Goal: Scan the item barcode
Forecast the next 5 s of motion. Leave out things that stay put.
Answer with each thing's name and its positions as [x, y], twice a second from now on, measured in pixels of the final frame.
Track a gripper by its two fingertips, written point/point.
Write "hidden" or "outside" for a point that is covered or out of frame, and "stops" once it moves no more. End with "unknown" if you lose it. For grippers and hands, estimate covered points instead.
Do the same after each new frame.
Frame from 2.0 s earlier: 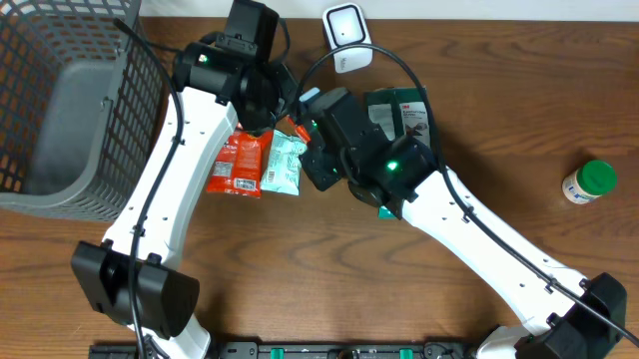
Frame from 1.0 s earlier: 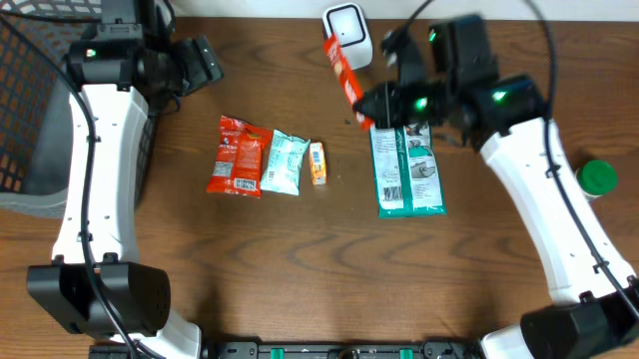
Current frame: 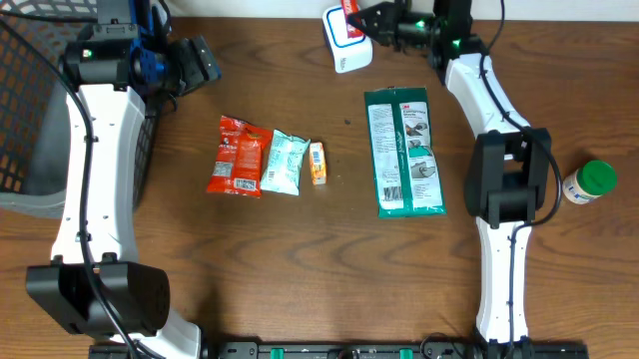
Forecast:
red stick sachet: [349, 4] [347, 38] [347, 38] [351, 23] [389, 21] [478, 107] hidden hidden [526, 168] stops
robot's right gripper: [350, 22]/[350, 22] [349, 55]/[349, 55] [349, 55]/[349, 55] [349, 39]/[349, 39] [396, 40]/[396, 40] [486, 130]/[486, 130] [522, 150]/[522, 150] [527, 162]/[527, 162] [509, 169]/[536, 166] [469, 167]/[494, 166] [385, 133]/[412, 130]

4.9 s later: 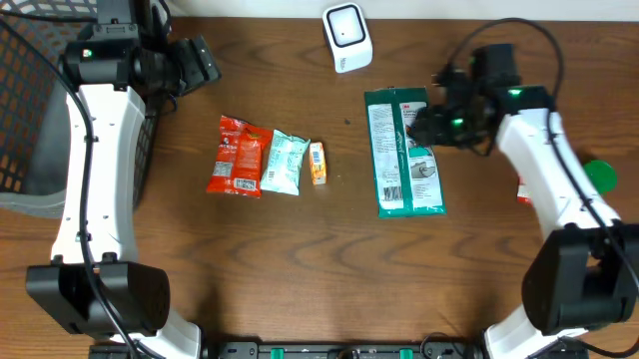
small orange pack: [318, 163] [318, 163] [318, 163] [318, 163] hidden [341, 164] [341, 164] [341, 164] hidden hidden hidden
robot's right gripper: [409, 132]/[436, 132] [314, 144]/[326, 139] [306, 153]/[310, 152] [303, 154]/[303, 154] [327, 153]/[327, 153] [318, 137]/[336, 131] [320, 162]/[336, 156] [329, 165]/[346, 158] [340, 170]/[355, 161] [340, 169]/[354, 159] [330, 158]/[347, 146]

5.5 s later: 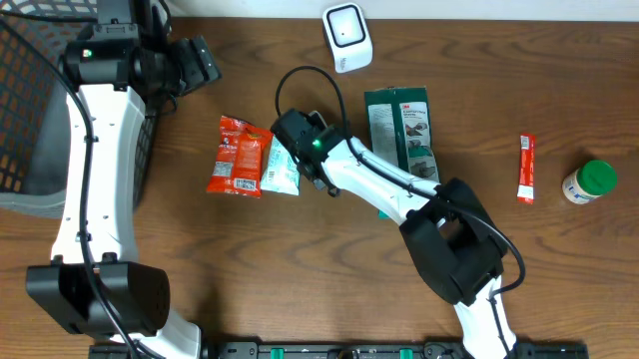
small orange pack: hidden hidden [349, 142] [349, 142] [351, 164] [354, 168] [354, 168] hidden hidden hidden hidden
robot's right gripper: [332, 164]/[346, 154] [342, 164]/[344, 163] [341, 140]/[341, 140] [350, 139]/[350, 139] [353, 162]/[353, 162] [348, 160]/[357, 163] [337, 156]/[351, 159] [325, 158]/[345, 155] [344, 161]/[358, 158] [335, 160]/[349, 157] [342, 172]/[357, 166]

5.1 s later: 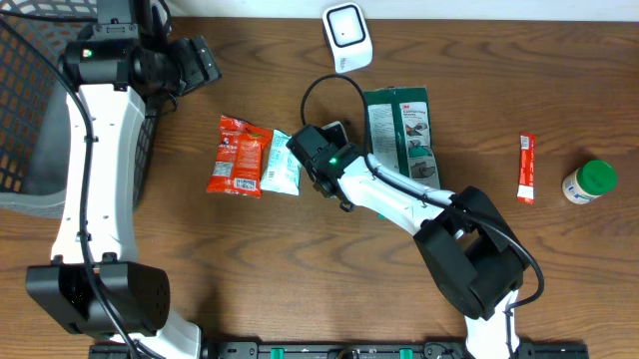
small orange pack: hidden hidden hidden hidden hidden hidden hidden hidden [338, 156] [341, 166] [345, 170]
robot's right gripper: [343, 174]/[358, 167] [349, 180]/[363, 170] [341, 171]/[354, 163] [340, 169]/[352, 163] [343, 171]/[354, 165] [344, 176]/[355, 170] [349, 169]/[349, 169] [331, 140]/[331, 140] [341, 156]/[341, 156] [344, 166]/[344, 166] [347, 167]/[348, 167]

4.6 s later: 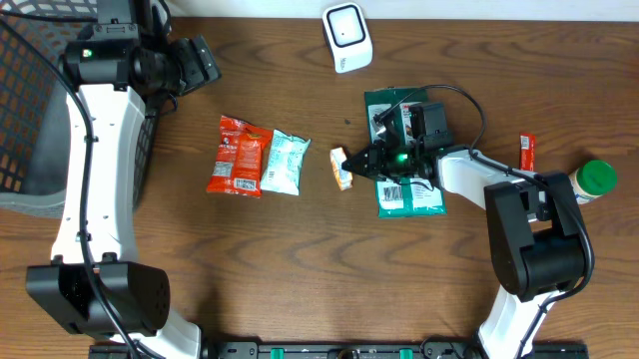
robot's right gripper: [345, 165]/[345, 165] [346, 166]/[349, 168] [341, 163]/[354, 168] [346, 141]/[370, 147] [327, 165]/[359, 158] [337, 171]/[358, 165] [334, 172]/[355, 167] [338, 178]/[356, 173] [337, 180]/[358, 175] [337, 174]/[353, 170] [340, 171]/[348, 169]

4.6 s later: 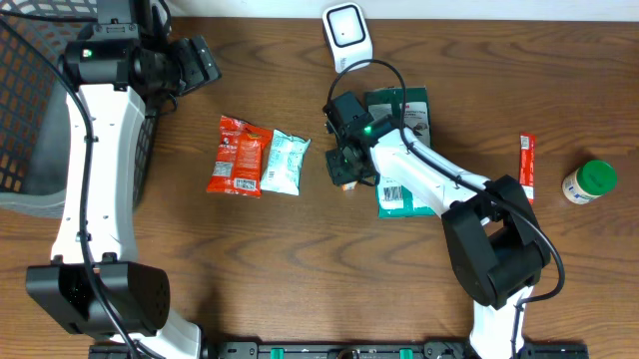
small orange pack: [347, 170] [348, 168] [360, 121] [383, 34] hidden hidden hidden hidden [360, 32] [402, 43] [491, 114]
robot's right gripper: [336, 173]/[352, 168] [341, 171]/[348, 169] [350, 129]/[353, 128] [385, 32]/[388, 32] [351, 29]/[353, 29] [344, 23]/[346, 23] [363, 23]/[365, 24] [357, 27]/[358, 28] [353, 40]/[355, 40] [420, 42]/[423, 41] [493, 111]/[496, 111]

